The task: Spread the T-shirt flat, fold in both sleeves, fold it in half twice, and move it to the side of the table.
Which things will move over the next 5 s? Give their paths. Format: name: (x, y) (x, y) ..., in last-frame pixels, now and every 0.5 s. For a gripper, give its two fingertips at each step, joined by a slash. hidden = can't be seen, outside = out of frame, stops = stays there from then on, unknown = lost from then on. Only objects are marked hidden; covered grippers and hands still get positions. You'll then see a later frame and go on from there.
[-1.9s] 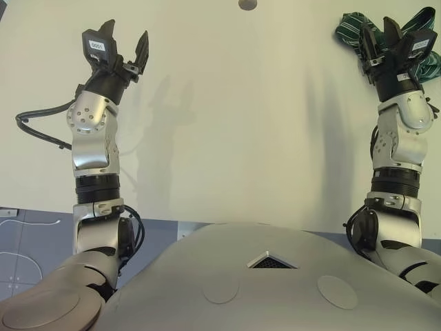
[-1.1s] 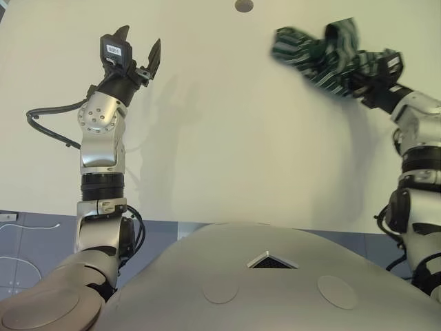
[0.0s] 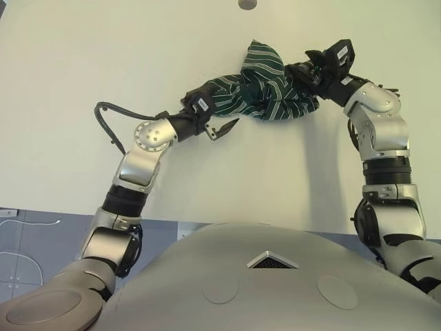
green striped T-shirt: (268, 86) (260, 92) (260, 92) (260, 92) (260, 92) (260, 92) (260, 92) (190, 52) (215, 94) (233, 124) (238, 131)
left gripper: (218, 87)/(240, 118) (217, 90)/(228, 110) (218, 95)/(226, 109) (220, 99)/(226, 114) (222, 103)/(226, 118) (223, 108)/(226, 123) (218, 97)/(219, 103) (117, 0)/(124, 0) (166, 118)/(168, 122) (191, 185)/(191, 189) (187, 177)/(187, 181)
right gripper: (305, 52)/(287, 67) (289, 67)/(279, 81) (291, 70)/(281, 84) (287, 58)/(276, 75) (284, 47)/(271, 67) (280, 36)/(265, 58) (276, 42)/(263, 64) (260, 67)/(252, 89) (264, 88)/(257, 111) (273, 95)/(268, 118) (283, 93)/(282, 110)

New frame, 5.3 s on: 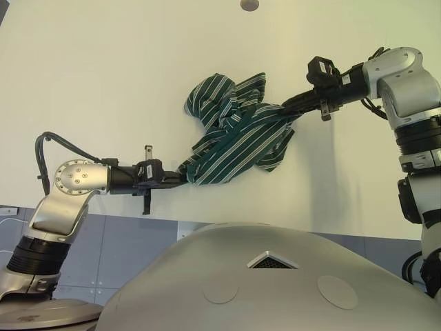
green striped T-shirt: (238, 131) (252, 34) (224, 3) (234, 52) (245, 101) (238, 116) (234, 122) (240, 123) (240, 123) (243, 122) (243, 121)
left gripper: (188, 177)/(188, 181) outside outside outside (186, 119)/(186, 143) (187, 126)/(190, 143) (151, 104)/(160, 120) (131, 151)/(143, 155) (148, 152)/(154, 155) (178, 158)/(180, 161) (185, 167)/(186, 176)
right gripper: (282, 105)/(281, 112) outside outside outside (318, 112)/(317, 130) (306, 129)/(303, 142) (325, 113)/(318, 125) (368, 101)/(354, 108) (356, 125)/(345, 129) (342, 134)/(335, 136) (332, 145)/(329, 154)

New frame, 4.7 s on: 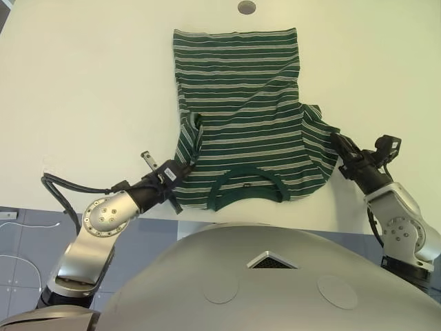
green striped T-shirt: (245, 121) (242, 121) (240, 120) (239, 120) (241, 101) (237, 70) (234, 64) (290, 60) (289, 71) (270, 86) (267, 89)
left gripper: (192, 164)/(194, 167) (181, 169)/(181, 181) (170, 173)/(167, 196) (176, 179)/(173, 192) (182, 130)/(181, 136) (172, 42)/(173, 47) (137, 17)/(155, 32) (113, 3)/(140, 11) (159, 46)/(171, 59) (221, 103)/(213, 125) (229, 121)/(224, 131)
right gripper: (336, 134)/(331, 135) (330, 153)/(328, 166) (324, 171)/(325, 197) (310, 172)/(311, 193) (317, 130)/(317, 140) (297, 29)/(297, 35) (252, 28)/(244, 46) (310, 46)/(299, 66) (320, 82)/(313, 102) (312, 123)/(309, 145) (298, 135)/(299, 147)

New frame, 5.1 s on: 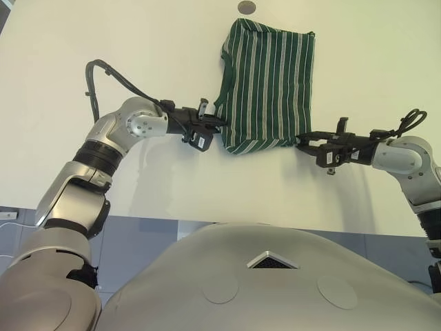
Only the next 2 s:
green striped T-shirt: (267, 89) (256, 108) (255, 89) (318, 90) (416, 92)
left gripper: (227, 123)/(225, 129) (212, 133)/(212, 138) (198, 46)/(204, 49) (154, 1)/(169, 1) (129, 2)/(148, 2)
right gripper: (296, 137)/(296, 145) (316, 137)/(316, 142) (278, 59)/(276, 69) (321, 69)/(315, 81) (423, 85)/(416, 92)

